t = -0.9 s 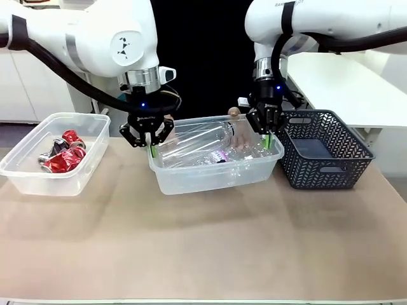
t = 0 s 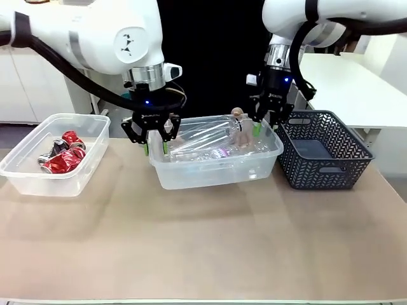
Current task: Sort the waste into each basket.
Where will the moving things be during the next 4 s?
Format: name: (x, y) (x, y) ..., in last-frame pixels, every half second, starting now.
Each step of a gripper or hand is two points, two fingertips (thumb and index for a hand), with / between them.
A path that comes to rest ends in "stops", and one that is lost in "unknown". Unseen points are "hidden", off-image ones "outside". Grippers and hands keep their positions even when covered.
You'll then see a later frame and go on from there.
clear plastic bin of bottles: (216, 152) (207, 143) (207, 143) (207, 143) (202, 140) (195, 130) (134, 154) stops
hand on the left: (172, 119)/(184, 139) (175, 111)/(188, 133) (177, 110)/(190, 133) (177, 111)/(190, 133) (170, 108)/(184, 130) (138, 105)/(148, 112) (151, 114)/(142, 119) outside outside
hand on the right: (237, 114)/(233, 141) (236, 112)/(230, 137) (237, 112)/(231, 137) (238, 113)/(231, 138) (233, 111)/(224, 134) (236, 104)/(237, 130) (167, 156)/(168, 168) (213, 146)/(215, 154) (250, 138)/(253, 142)
robot's left gripper: (171, 149)/(143, 152) (166, 138)/(134, 142) (163, 140)/(128, 143) (164, 138)/(129, 142) (156, 136)/(117, 140) (128, 147)/(81, 152) (126, 128)/(84, 144) (14, 76)/(13, 128) (41, 96)/(28, 141)
robot's right gripper: (270, 138)/(255, 136) (279, 134)/(255, 128) (279, 134)/(253, 127) (279, 135)/(253, 128) (314, 122)/(290, 103) (359, 144)/(329, 128) (352, 133)/(338, 101) outside outside

